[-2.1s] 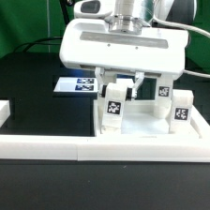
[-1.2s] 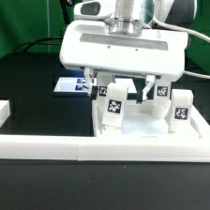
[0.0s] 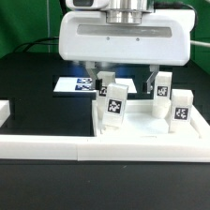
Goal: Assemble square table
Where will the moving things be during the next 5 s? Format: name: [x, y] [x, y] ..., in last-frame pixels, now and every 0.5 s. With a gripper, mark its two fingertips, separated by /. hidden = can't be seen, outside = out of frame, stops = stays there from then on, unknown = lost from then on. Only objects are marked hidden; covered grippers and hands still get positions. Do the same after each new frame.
white table leg: [115, 108] [115, 108] [115, 108] [117, 108] [115, 108] [116, 109] [120, 109] stops
white square tabletop with legs: [147, 121] [147, 121] [147, 121] [152, 121] [155, 122] stops
gripper: [101, 89]/[141, 92] [90, 94]/[131, 97] [100, 96]/[141, 99] [109, 96]/[127, 99] [106, 98]/[117, 102] [110, 97]/[109, 102] [112, 95]/[108, 106] [105, 96]/[126, 105] [99, 97]/[136, 102] [91, 100]/[130, 102] [102, 100]/[119, 102]

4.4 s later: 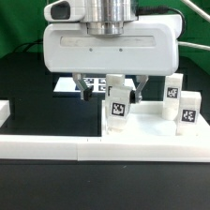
gripper: [91, 100]/[131, 102] [100, 100]/[120, 102] [105, 100]/[118, 104] [121, 103]/[123, 109] [121, 104]/[118, 110] [114, 102]/[128, 111] [105, 102]/[134, 107] [103, 109]/[139, 113] [109, 110]/[122, 114] [114, 110]/[117, 115] [118, 109]/[113, 118]

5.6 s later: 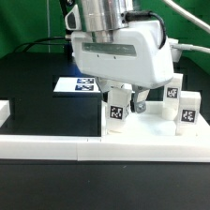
white table leg: [118, 111] [118, 111] [114, 111] [117, 111] [119, 111] [118, 112] stops
gripper: [112, 102]/[136, 110] [98, 105]/[135, 107] [95, 108]/[128, 109] [104, 107]/[118, 110] [116, 108]/[121, 114] [123, 109]/[116, 116] [124, 104]/[129, 115] [116, 105]/[135, 114] [102, 105]/[134, 110] [110, 106]/[122, 110] [117, 104]/[113, 111]

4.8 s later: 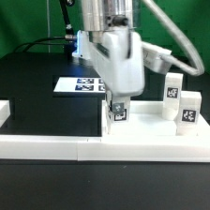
white table leg: [118, 113] [116, 112] [113, 112] [113, 112] [113, 112] [115, 113] [116, 113] [117, 113] [116, 113] stops
gripper: [112, 105]/[117, 111] [119, 104]/[110, 111] [127, 103]/[117, 113] [127, 99]/[131, 113] [108, 100]/[132, 110] [107, 103]/[133, 110] [115, 104]/[125, 109] [120, 105]/[123, 112] [125, 105]/[117, 112] [125, 104]/[115, 111] [128, 101]/[111, 114]

